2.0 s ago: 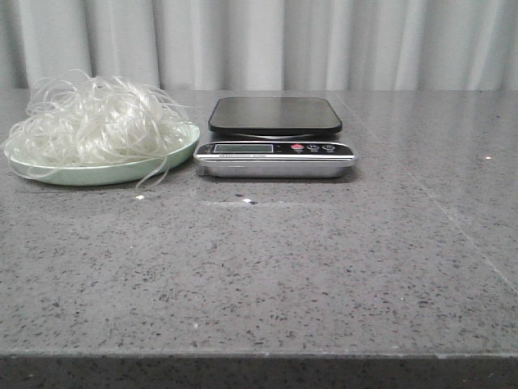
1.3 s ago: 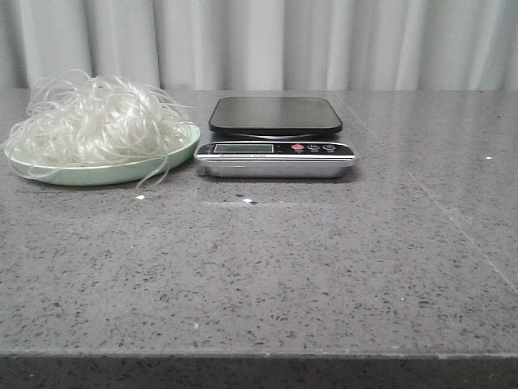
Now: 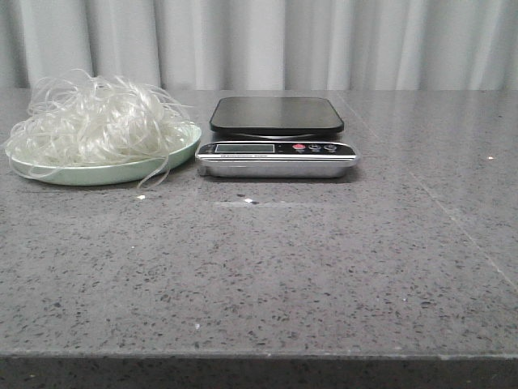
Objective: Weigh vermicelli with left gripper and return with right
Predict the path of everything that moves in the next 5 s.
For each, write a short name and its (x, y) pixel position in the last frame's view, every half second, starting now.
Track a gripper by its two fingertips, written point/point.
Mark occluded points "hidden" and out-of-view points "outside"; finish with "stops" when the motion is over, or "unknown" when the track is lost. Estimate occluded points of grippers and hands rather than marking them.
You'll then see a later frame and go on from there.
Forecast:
white vermicelli bundle: (99, 126) (99, 126) (99, 128) (112, 124) (186, 74) (260, 23) (281, 77) (285, 88) stops
left gripper: outside outside (67, 59)/(137, 48) (83, 115)/(152, 114) outside outside (253, 36)/(314, 17) outside outside outside outside

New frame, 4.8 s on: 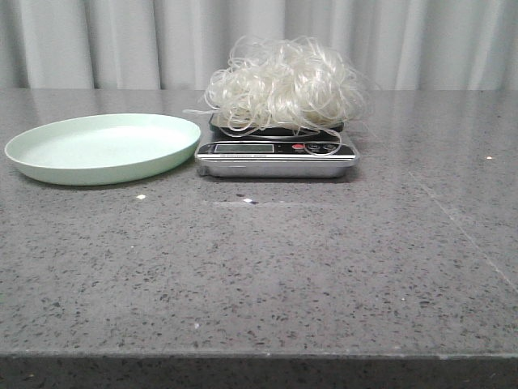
white vermicelli bundle: (285, 88) (285, 88) (285, 88) (285, 88) (285, 88) (285, 91) (231, 61) (129, 50) (112, 122) stops
right gripper: outside outside outside outside (271, 0)/(345, 5) (277, 50)/(329, 50) (280, 83)/(319, 79) outside (84, 60)/(159, 72) outside outside

